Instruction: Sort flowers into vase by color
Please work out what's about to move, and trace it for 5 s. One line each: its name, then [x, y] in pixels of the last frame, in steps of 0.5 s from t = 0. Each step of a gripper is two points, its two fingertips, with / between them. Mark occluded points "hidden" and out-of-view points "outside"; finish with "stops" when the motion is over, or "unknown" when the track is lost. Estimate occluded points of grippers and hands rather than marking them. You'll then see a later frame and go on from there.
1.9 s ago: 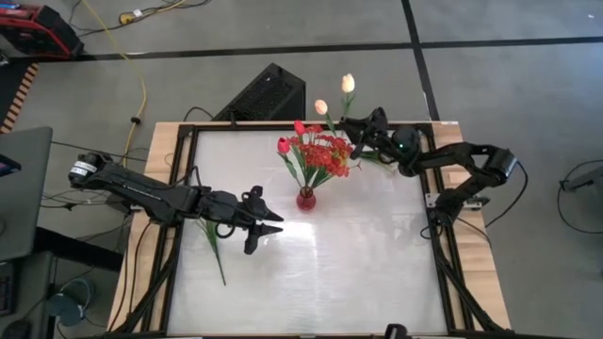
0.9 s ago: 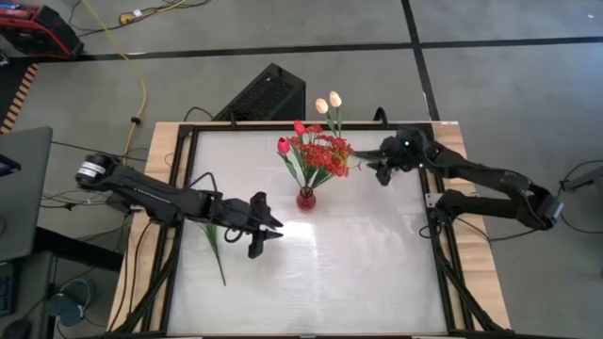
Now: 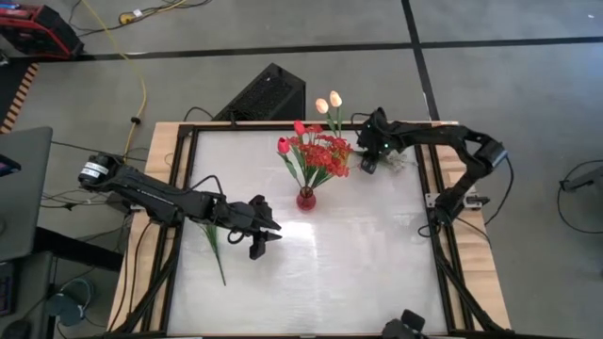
white daisy bunch with long sprig: [382, 158] [398, 139] [385, 178] [373, 216] [366, 236] [360, 244] [355, 250] [352, 247] stops
robot's left gripper: [282, 229]/[282, 237] [282, 229]/[282, 236] [281, 238]/[281, 246] [298, 258]/[298, 265] [315, 274]/[315, 277] [331, 278]/[332, 281] [331, 278]/[331, 282] [330, 275]/[331, 279] [330, 276]/[330, 276] [332, 273]/[332, 276] [332, 271]/[333, 274]
robot's right gripper: [367, 160]/[370, 154] [386, 126]/[386, 125] [377, 127]/[377, 126] [363, 212]/[363, 211] [361, 250]/[361, 249] [344, 251]/[344, 250] [346, 260]/[345, 260] [342, 251]/[341, 251] stops

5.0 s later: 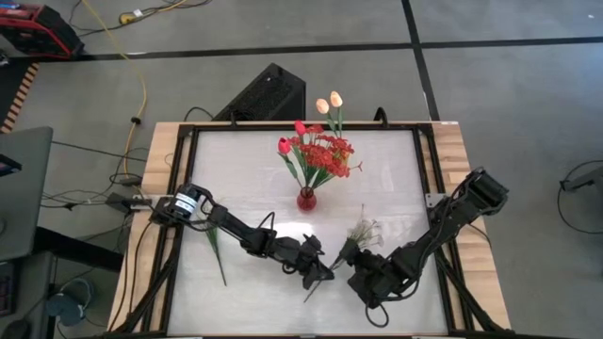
white daisy bunch with long sprig: [351, 246] [352, 238] [368, 239] [389, 244] [373, 218] [368, 211] [372, 212] [372, 217] [384, 196] [395, 176] [402, 151]
robot's left gripper: [332, 271]/[333, 274] [333, 269]/[334, 269] [349, 261]/[349, 261] [363, 252]/[363, 252] [350, 231]/[350, 231] [351, 223]/[351, 223] [348, 216]/[348, 216] [349, 220]/[349, 220] [349, 218]/[349, 218] [339, 206]/[342, 213] [298, 199]/[302, 213]
robot's right gripper: [341, 253]/[339, 251] [349, 264]/[344, 259] [391, 268]/[387, 259] [381, 252]/[379, 243] [371, 240]/[367, 229] [351, 233]/[347, 222] [352, 236]/[348, 226] [349, 227]/[347, 216] [341, 226]/[340, 215] [345, 212]/[345, 211] [381, 152]/[381, 151]

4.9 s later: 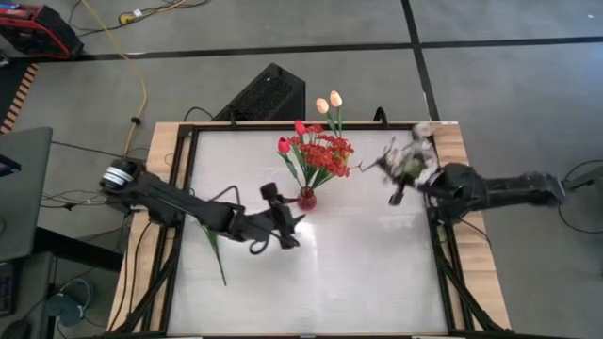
white daisy bunch with long sprig: [404, 160] [396, 113] [372, 111] [356, 110] [358, 125] [359, 137] stops
robot's left gripper: [303, 201]/[307, 214] [291, 198]/[297, 211] [291, 203]/[297, 215] [292, 205]/[297, 218] [292, 205]/[297, 218] [292, 205]/[297, 217] [283, 229]/[288, 238] [261, 231]/[270, 238] [226, 239]/[239, 241] [221, 247]/[233, 249] [210, 252]/[223, 255]
robot's right gripper: [374, 165]/[374, 164] [374, 125]/[374, 124] [350, 121]/[351, 120] [345, 128]/[346, 126] [349, 140]/[353, 132] [360, 161]/[364, 151] [354, 188]/[355, 176] [352, 216]/[350, 203] [344, 216]/[342, 202] stops

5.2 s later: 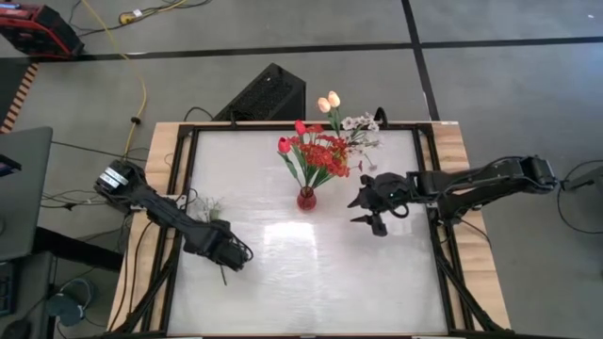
white daisy bunch: [211, 231] [239, 212] [286, 220] [310, 239] [317, 224] [351, 246] [357, 229] [354, 223] [367, 212] [393, 171] [418, 129]
robot's left gripper: [213, 252]/[225, 255] [235, 235]/[236, 235] [274, 239]/[274, 239] [294, 252]/[294, 252] [311, 242]/[311, 242] [336, 249]/[336, 249] [338, 237]/[338, 237] [338, 232]/[338, 232] [335, 222]/[336, 229] [308, 206]/[311, 219] [314, 206]/[316, 219]
robot's right gripper: [350, 221]/[348, 207] [357, 236]/[353, 223] [356, 241]/[352, 227] [355, 240]/[350, 226] [349, 242]/[343, 226] [341, 249]/[335, 233] [341, 250]/[334, 234] [329, 243]/[324, 227] [341, 226]/[341, 225] [387, 169]/[387, 168] [394, 129]/[394, 128]

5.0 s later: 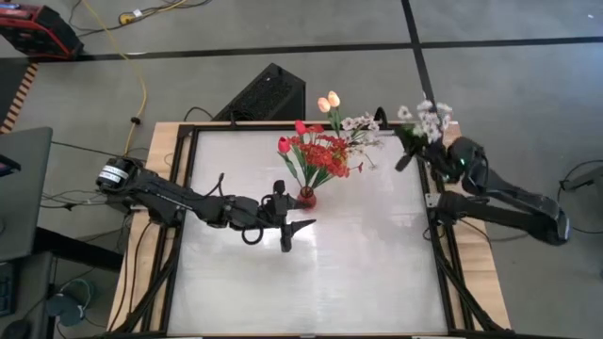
white daisy bunch with long sprig: [355, 138] [355, 138] [351, 137] [348, 137] stops
white daisy bunch: [418, 129] [390, 102] [379, 105] [373, 108] [367, 108] [354, 116] [349, 120] [350, 122] stops
robot's left gripper: [314, 206]/[316, 219] [314, 215]/[315, 228] [312, 214]/[314, 227] [312, 213]/[313, 226] [312, 211]/[314, 224] [312, 212]/[313, 225] [311, 213]/[312, 226] [311, 215]/[312, 228] [311, 217]/[312, 230] [297, 209]/[297, 223] [277, 206]/[278, 219]
robot's right gripper: [394, 129]/[394, 128] [369, 115]/[369, 115] [357, 119]/[357, 119] [352, 124]/[353, 123] [349, 125]/[349, 125] [342, 129]/[342, 129] [337, 137]/[337, 135] [348, 140]/[351, 130] [364, 134]/[370, 120] [380, 158]/[385, 145] [370, 192]/[371, 181]

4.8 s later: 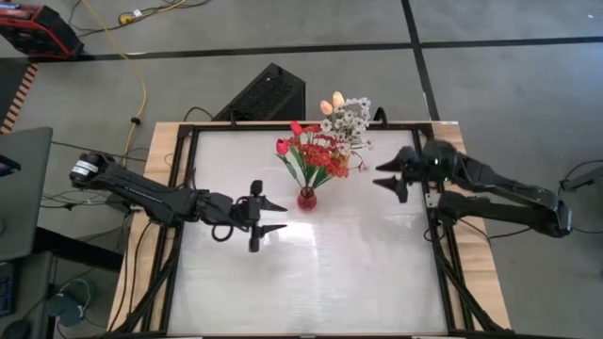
robot's left gripper: [289, 210]/[288, 224] [262, 192]/[264, 204] [243, 181]/[245, 192] [240, 181]/[243, 191] [244, 187]/[246, 196] [244, 193]/[245, 198] [240, 215]/[238, 220] [242, 204]/[242, 208] stops
robot's right gripper: [373, 179]/[376, 167] [367, 195]/[369, 183] [370, 194]/[371, 182] [369, 196]/[370, 184] [370, 194]/[370, 190] [371, 201]/[371, 201] [372, 209]/[372, 208] stops

